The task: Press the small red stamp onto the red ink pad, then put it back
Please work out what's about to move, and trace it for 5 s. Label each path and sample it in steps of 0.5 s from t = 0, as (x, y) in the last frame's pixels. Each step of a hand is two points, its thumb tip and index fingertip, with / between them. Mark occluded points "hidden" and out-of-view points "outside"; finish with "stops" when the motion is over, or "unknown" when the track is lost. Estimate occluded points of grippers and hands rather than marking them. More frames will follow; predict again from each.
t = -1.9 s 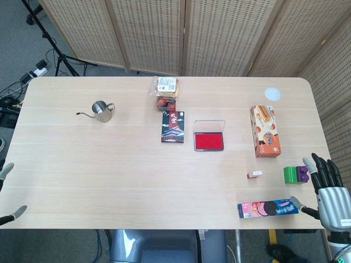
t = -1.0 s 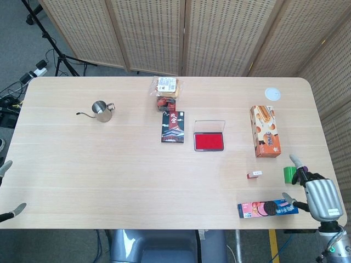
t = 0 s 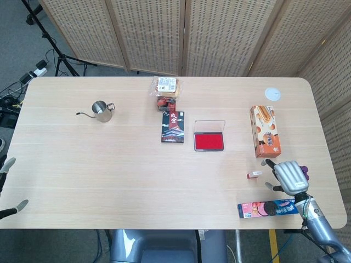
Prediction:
small red and white stamp: (254, 175) (254, 175) (254, 175) (254, 175) (254, 175) (254, 175) (247, 170) (229, 151) (217, 143) (213, 141) (213, 140)
left robot hand: (27, 201)/(15, 158) (29, 201)/(16, 158) (29, 201)/(17, 158) (29, 201)/(17, 159) (29, 201)/(17, 159) (29, 201)/(17, 159) (29, 200)/(16, 158) (30, 199)/(18, 157) (31, 196)/(19, 155) stops
right robot hand: (266, 184)/(262, 164) (260, 178)/(256, 165) (259, 177)/(256, 166) (258, 177)/(254, 167) (257, 177)/(254, 169) (256, 176)/(254, 171) (250, 173)/(248, 168) (231, 153)/(229, 147) (218, 145)/(216, 140) (214, 143)/(212, 138) (214, 142)/(212, 137)

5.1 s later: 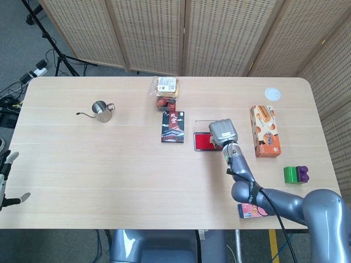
small red and white stamp: (213, 140) (207, 138) (205, 140) (205, 141) (205, 141) (204, 142) (207, 138) (225, 154) (233, 163) (236, 165) (236, 165)
left robot hand: (30, 193)/(18, 152) (30, 192)/(19, 152) (30, 192)/(19, 152) (31, 192)/(20, 152) (31, 192)/(19, 152) (29, 193)/(16, 152) (30, 193)/(19, 153) (33, 195)/(23, 154) (34, 195)/(25, 154) (35, 196)/(26, 155) (36, 198)/(28, 156)
right robot hand: (214, 141)/(212, 137) (208, 140)/(207, 135) (207, 142)/(205, 137) (206, 142)/(205, 138) (206, 143)/(205, 138) (205, 144)/(203, 139) (208, 141)/(207, 135) (227, 156)/(224, 151) (235, 164)/(233, 159) (238, 167)/(235, 162) (239, 168)/(234, 160)

